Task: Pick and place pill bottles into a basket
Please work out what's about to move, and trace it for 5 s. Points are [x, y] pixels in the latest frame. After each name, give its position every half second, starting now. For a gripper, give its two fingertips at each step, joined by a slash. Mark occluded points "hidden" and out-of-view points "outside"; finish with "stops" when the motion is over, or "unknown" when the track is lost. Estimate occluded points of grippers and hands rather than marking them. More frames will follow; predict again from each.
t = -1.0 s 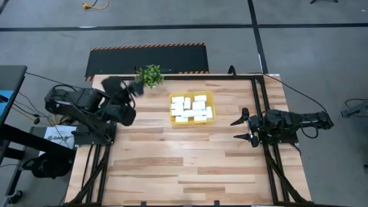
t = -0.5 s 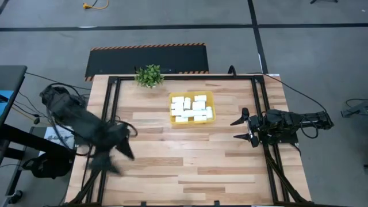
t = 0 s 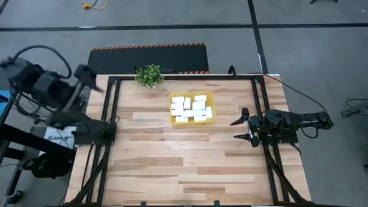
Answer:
robot's left gripper: [106, 95]/[90, 121] [131, 99]/[126, 121] [143, 102]/[141, 119] [138, 100]/[136, 116] [143, 112]/[140, 128] [144, 114]/[142, 129] stops

